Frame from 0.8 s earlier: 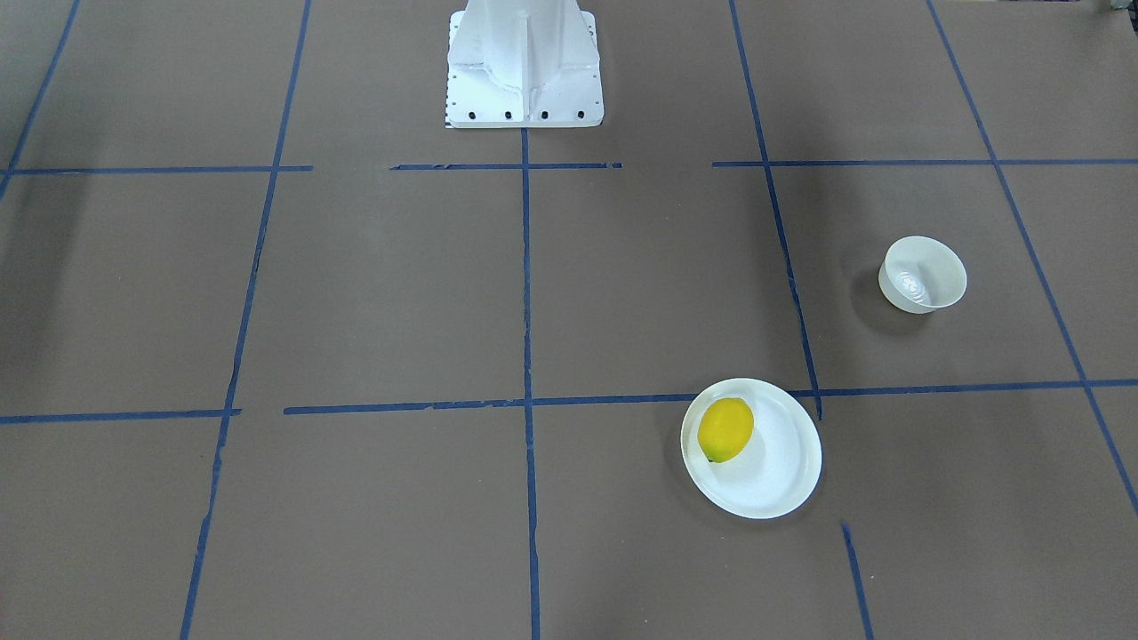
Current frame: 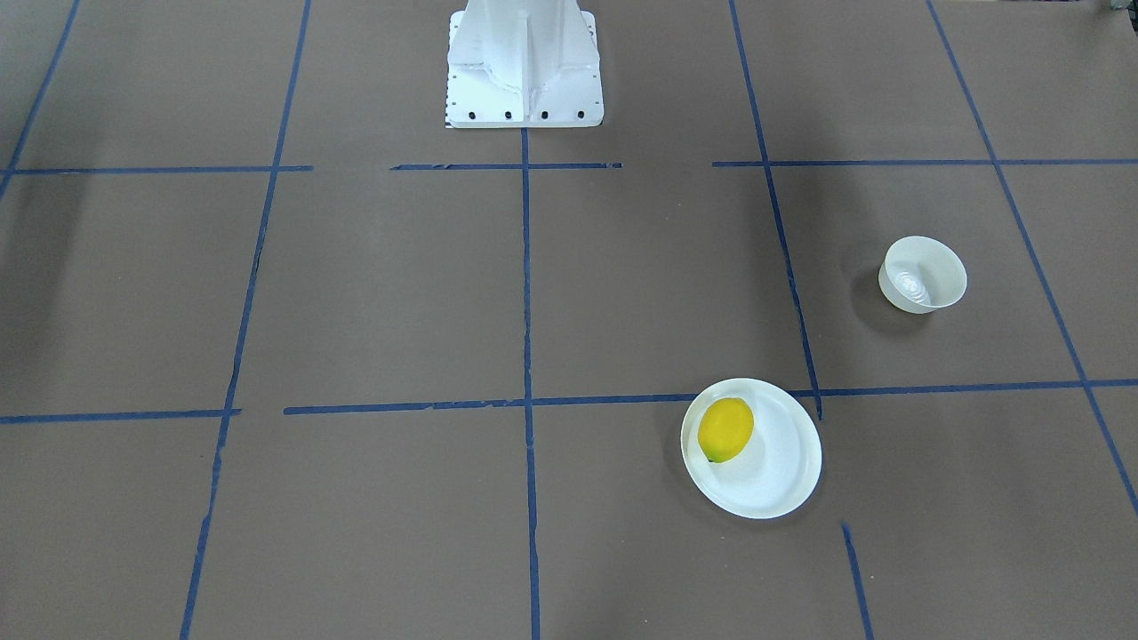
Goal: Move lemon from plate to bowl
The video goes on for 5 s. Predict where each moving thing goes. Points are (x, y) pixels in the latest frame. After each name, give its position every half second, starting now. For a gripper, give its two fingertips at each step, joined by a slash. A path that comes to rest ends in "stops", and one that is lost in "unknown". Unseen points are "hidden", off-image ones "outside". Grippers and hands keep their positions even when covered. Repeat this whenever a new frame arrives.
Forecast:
yellow lemon: (725, 428) (725, 428) (725, 428) (725, 428) (725, 428) (725, 428) (725, 428) (786, 445) (855, 464) (930, 411) (960, 345)
black robot gripper: outside outside (963, 342)/(1048, 375) (809, 372)/(882, 403) (741, 393)/(803, 422) (719, 409)/(770, 437) (701, 423)/(742, 449) (760, 437)/(807, 462) (829, 454)/(882, 479) (900, 407)/(958, 420) (930, 342)/(986, 349)

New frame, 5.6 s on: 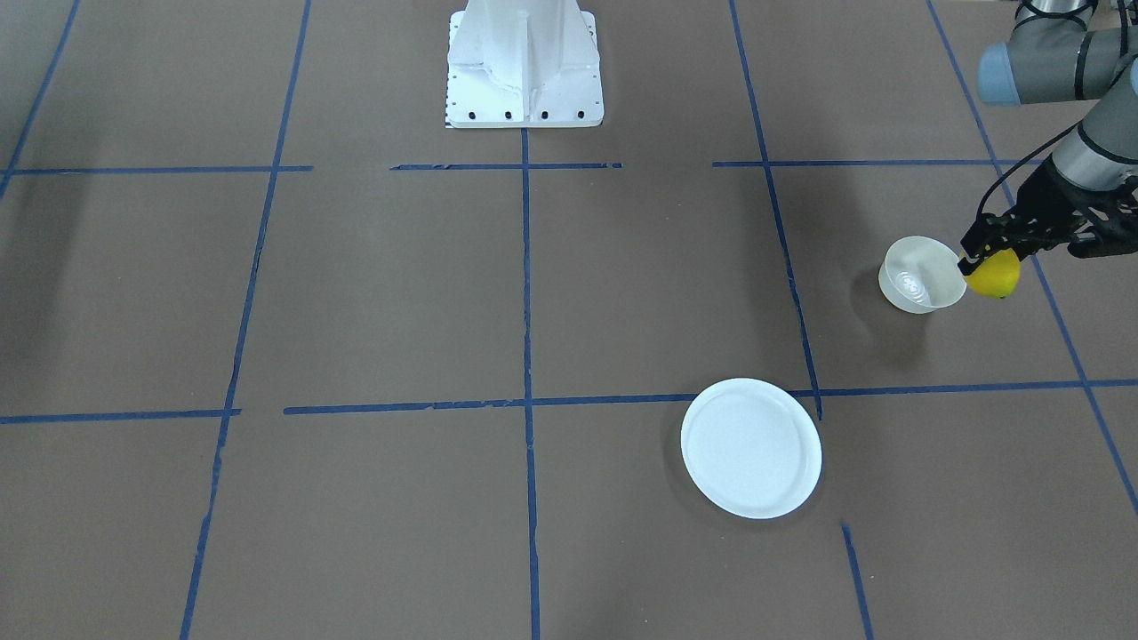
yellow lemon: (994, 270) (969, 271) (944, 272) (931, 271) stops
black robot gripper: (964, 268)/(1019, 268) (942, 266)/(996, 267) (920, 264)/(973, 266) (909, 263)/(962, 265) outside outside outside outside outside outside outside

